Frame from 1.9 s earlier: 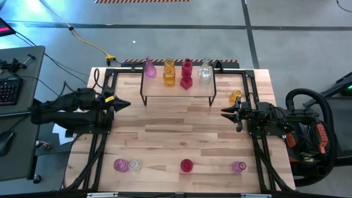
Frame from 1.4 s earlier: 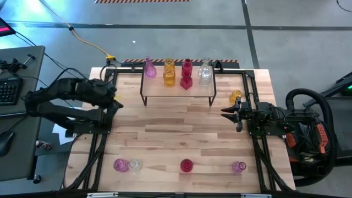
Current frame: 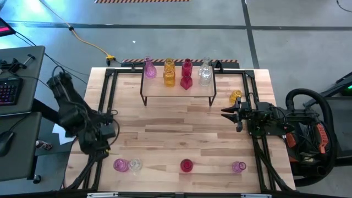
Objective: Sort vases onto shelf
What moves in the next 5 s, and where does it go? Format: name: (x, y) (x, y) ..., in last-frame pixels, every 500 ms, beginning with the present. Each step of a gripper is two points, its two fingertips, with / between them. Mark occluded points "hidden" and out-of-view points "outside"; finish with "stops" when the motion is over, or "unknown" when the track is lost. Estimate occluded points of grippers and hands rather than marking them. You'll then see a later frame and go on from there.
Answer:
ribbed purple glass vase: (121, 165) (121, 165) (121, 165) (121, 165) (121, 165) (121, 165) (122, 164) (121, 163) (119, 161) (122, 150) (129, 134)
robot's left gripper: (110, 149)/(110, 149) (112, 157)/(112, 159) (116, 162)/(117, 167) (117, 163)/(118, 169) (119, 163)/(120, 169) (118, 162)/(119, 168) (118, 163)/(118, 165) (117, 162)/(117, 163) (115, 161)/(115, 161) (118, 153)/(118, 154) (123, 135)/(123, 136)

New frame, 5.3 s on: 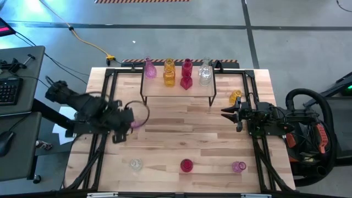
ribbed purple glass vase: (133, 124) (141, 105) (150, 90) (152, 81) (151, 80) stops
robot's left gripper: (127, 123)/(127, 124) (136, 105)/(136, 105) (145, 89)/(145, 90) (148, 81)/(148, 82) (147, 79)/(147, 79) (146, 77)/(146, 78) (145, 77)/(145, 78) (146, 77)/(145, 78) (147, 75)/(147, 77) stops

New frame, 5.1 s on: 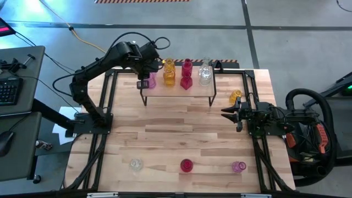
robot's left gripper: (148, 73)/(148, 75) (148, 71)/(148, 74) (148, 72)/(148, 75) (147, 71)/(148, 75) (148, 68)/(148, 73) (144, 72)/(145, 77) (132, 84)/(134, 88) (129, 101)/(131, 105) (128, 111)/(128, 116) (137, 125)/(135, 130) (137, 129)/(136, 133)

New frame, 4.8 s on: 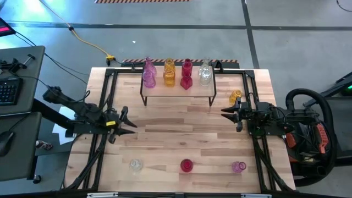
robot's left gripper: (137, 128)/(135, 133) (138, 129)/(136, 133) (138, 128)/(137, 132) (139, 126)/(137, 130) (139, 122)/(138, 127) (139, 118)/(139, 122) (139, 116)/(139, 120) (139, 114)/(139, 118) (139, 113)/(139, 117) (138, 110)/(139, 114) (138, 110)/(139, 114)
robot's right gripper: (221, 114)/(221, 111) (221, 114)/(221, 111) (221, 114)/(221, 111) (222, 112)/(222, 109) (223, 105)/(223, 104) (223, 104)/(223, 104) (224, 102)/(223, 102) (231, 97)/(229, 98) (239, 103)/(237, 102) (236, 123)/(237, 122) (240, 148)/(243, 145)

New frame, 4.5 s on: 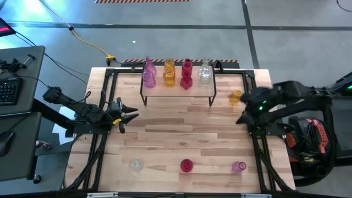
robot's left gripper: (138, 110)/(139, 114) (138, 110)/(139, 114) (138, 110)/(139, 114) (138, 110)/(139, 114) (138, 110)/(139, 114) (138, 110)/(139, 114) (138, 110)/(139, 114) (138, 111)/(139, 115) (140, 116)/(139, 120) (141, 117)/(140, 124) (144, 119)/(143, 126)
robot's right gripper: (236, 123)/(237, 122) (240, 148)/(243, 145) (245, 157)/(248, 156) (244, 164)/(247, 162) (243, 164)/(246, 162) (242, 165)/(245, 163) (243, 165)/(244, 164) (240, 167)/(240, 167) (228, 157)/(228, 157) (213, 145)/(213, 145) (199, 125)/(199, 125)

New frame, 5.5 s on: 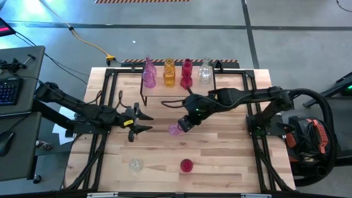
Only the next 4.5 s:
slim purple glass vase: (176, 129) (167, 133) (169, 133) (170, 134) (170, 135) (171, 134) (171, 129) (165, 119) (157, 107) (148, 96)
robot's left gripper: (154, 120)/(153, 127) (166, 125)/(164, 133) (175, 131)/(173, 139) (177, 133)/(176, 139) (177, 133)/(176, 138) (177, 133)/(176, 138) (176, 128)/(176, 133) (174, 111)/(175, 115) (153, 87)/(156, 91) (148, 86)/(151, 89)
robot's right gripper: (182, 126)/(182, 126) (173, 129)/(173, 129) (173, 130)/(173, 130) (175, 131)/(175, 131) (175, 131)/(175, 131) (173, 132)/(175, 129) (176, 125)/(178, 122) (189, 103)/(190, 100) (209, 83)/(209, 80) (215, 86)/(215, 82)

